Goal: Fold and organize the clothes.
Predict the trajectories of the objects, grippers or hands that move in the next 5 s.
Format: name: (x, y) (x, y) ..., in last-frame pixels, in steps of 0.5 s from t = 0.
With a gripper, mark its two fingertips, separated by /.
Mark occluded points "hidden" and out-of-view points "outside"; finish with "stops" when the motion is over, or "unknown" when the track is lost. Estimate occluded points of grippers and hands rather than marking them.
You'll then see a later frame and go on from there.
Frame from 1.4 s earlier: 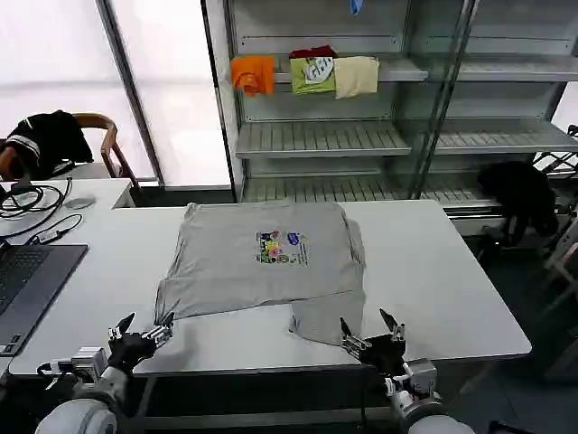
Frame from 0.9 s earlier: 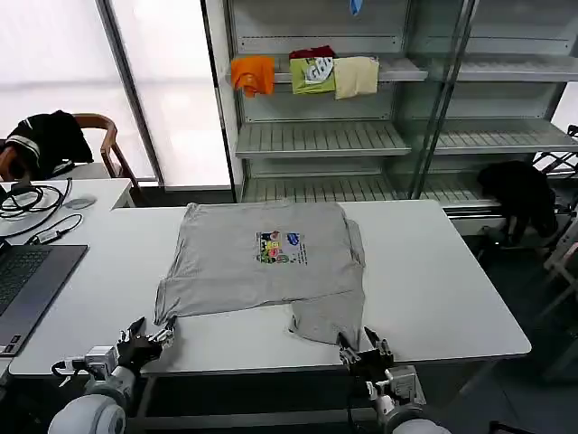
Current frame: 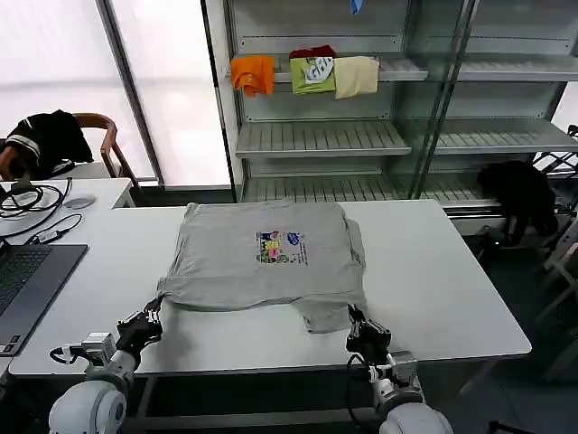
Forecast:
gray printed shirt: (268, 259) (267, 251) (265, 244) (265, 240) (266, 239) (267, 237) (267, 237) (267, 237) (267, 239) (267, 257) (267, 279)
robot's left gripper: (162, 296)/(162, 296) (163, 274)/(163, 274) (162, 252)/(162, 252) (167, 250)/(167, 250) (155, 249)/(183, 247) (160, 258)/(189, 258) (163, 267)/(191, 267) (179, 271)/(179, 271) (182, 269)/(182, 269) (170, 278)/(170, 278) (150, 317)/(151, 317)
robot's right gripper: (350, 295)/(350, 295) (348, 264)/(348, 264) (337, 225)/(337, 225) (332, 212)/(332, 212) (325, 198)/(353, 194) (336, 229)/(364, 224) (355, 251)/(355, 251) (353, 259)/(353, 259) (350, 258)/(350, 258) (357, 272)/(357, 272) (364, 310)/(364, 310)

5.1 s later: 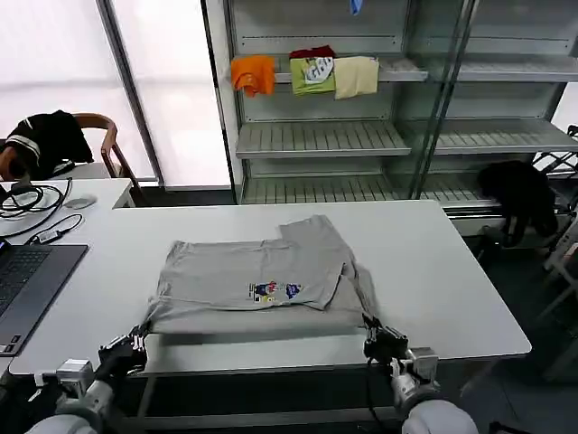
gray printed shirt: (267, 284) (264, 289) (261, 295) (260, 296) (260, 296) (260, 295) (257, 294) (255, 296) (253, 297) (251, 303) (250, 312)
robot's left gripper: (149, 323)/(150, 323) (123, 328)/(160, 327) (141, 273)/(175, 273) (166, 240)/(194, 241) (162, 242)/(189, 244) (175, 250)/(176, 250) (179, 252)/(179, 252) (174, 248)/(174, 248) (165, 236)/(165, 236) (167, 257)/(167, 257) (159, 275)/(160, 275)
robot's right gripper: (364, 317)/(364, 317) (354, 306)/(388, 303) (337, 239)/(369, 235) (317, 215)/(343, 212) (313, 214)/(337, 211) (324, 225)/(324, 225) (321, 226)/(321, 226) (318, 217)/(318, 217) (316, 217)/(316, 217) (338, 247)/(338, 247) (340, 274)/(340, 274)

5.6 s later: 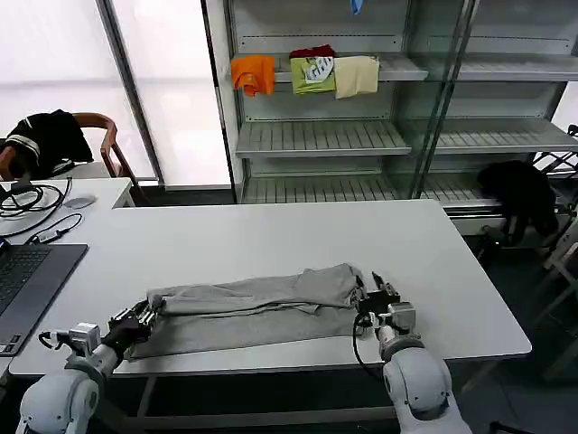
gray printed shirt: (249, 315) (249, 315) (228, 311) (202, 307) (199, 306) (201, 306) (202, 306) stops
robot's left gripper: (143, 300)/(173, 303) (151, 314)/(152, 314) (157, 317)/(158, 317) (126, 295)/(126, 295) (60, 246)/(61, 246) (157, 260)/(158, 260) (211, 277)/(212, 277) (225, 275)/(256, 285) (182, 255)/(215, 260) (127, 287)/(158, 287) (134, 303)/(163, 299)
robot's right gripper: (350, 272)/(381, 266) (363, 243)/(397, 239) (365, 237)/(399, 232) (366, 237)/(400, 232) (352, 245)/(383, 241) (350, 259)/(380, 256) (347, 266)/(376, 262) (345, 267)/(374, 262) (333, 262)/(361, 257) (333, 265)/(361, 261) (334, 267)/(363, 263)

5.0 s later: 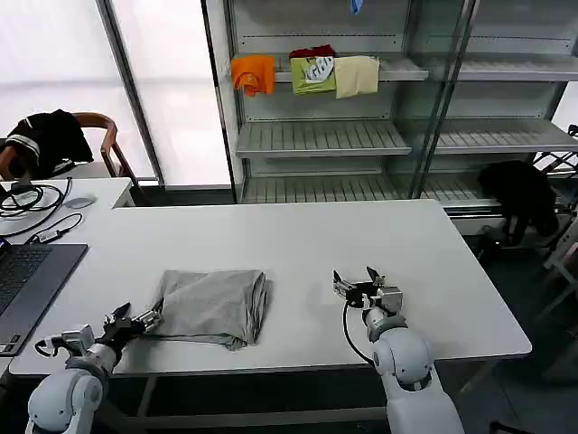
gray printed shirt: (205, 307) (207, 307) (195, 304) (137, 287) (85, 274) (125, 284) (171, 286) (218, 288) (246, 289) (246, 290) (252, 291)
robot's left gripper: (134, 303)/(163, 299) (159, 305)/(160, 305) (161, 301)/(161, 301) (101, 275)/(101, 275) (34, 214)/(35, 214) (150, 267)/(152, 267) (235, 261)/(259, 269) (267, 255)/(298, 264) (218, 234)/(251, 238) (192, 236)/(226, 237) (182, 242)/(216, 241)
robot's right gripper: (334, 267)/(363, 263) (335, 270)/(363, 266) (337, 270)/(365, 266) (336, 269)/(364, 265) (340, 271)/(368, 267) (344, 279)/(372, 276) (339, 272)/(367, 268) (318, 252)/(348, 248) (300, 273)/(312, 272) (294, 292)/(294, 292) (295, 289)/(295, 289)

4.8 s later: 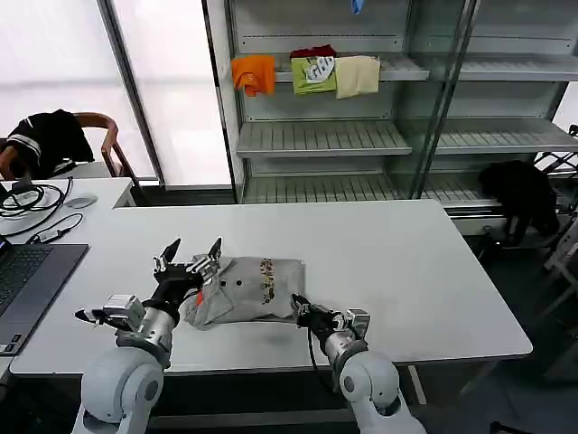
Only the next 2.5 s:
gray printed shirt: (246, 290) (261, 291) (272, 292) stops
robot's left gripper: (186, 240)/(220, 239) (182, 248)/(216, 247) (173, 265)/(207, 265) (146, 259)/(182, 258) (129, 257)/(165, 255) (134, 263)/(169, 262)
robot's right gripper: (293, 293)/(293, 293) (313, 278)/(314, 278) (321, 274)/(352, 268) (361, 254)/(394, 245) (383, 251)/(415, 243) (376, 259)/(408, 251)

